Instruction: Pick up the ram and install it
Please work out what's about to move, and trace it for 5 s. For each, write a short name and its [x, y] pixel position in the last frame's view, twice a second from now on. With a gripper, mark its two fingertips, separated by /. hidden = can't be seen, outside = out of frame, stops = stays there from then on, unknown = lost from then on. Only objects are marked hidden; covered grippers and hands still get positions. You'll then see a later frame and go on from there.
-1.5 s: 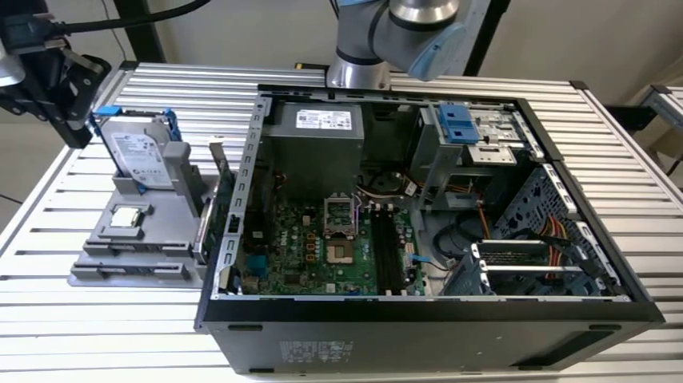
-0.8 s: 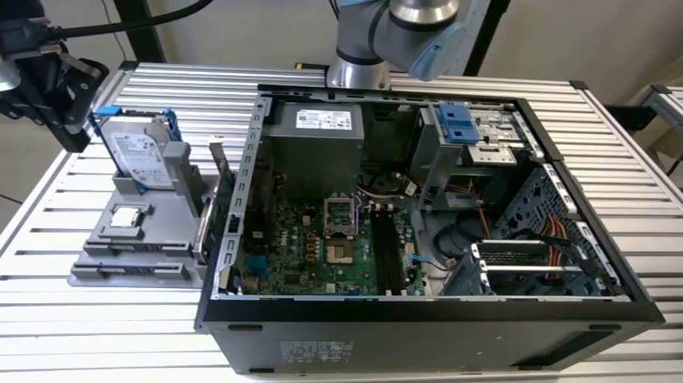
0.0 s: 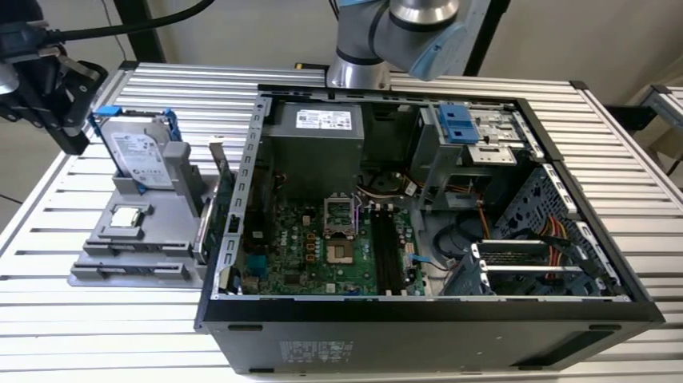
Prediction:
gripper: [79, 147]/[79, 147] [77, 150]/[77, 150] [76, 153]/[76, 153] [74, 155]/[74, 155] [71, 159]/[71, 159] stops

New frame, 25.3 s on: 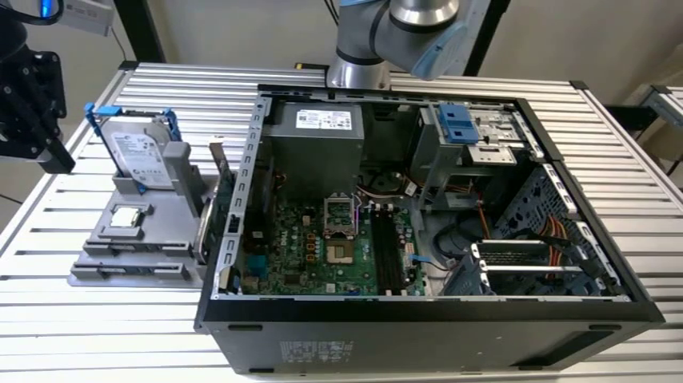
gripper: [62, 167]/[62, 167] [73, 128]/[34, 193] stops

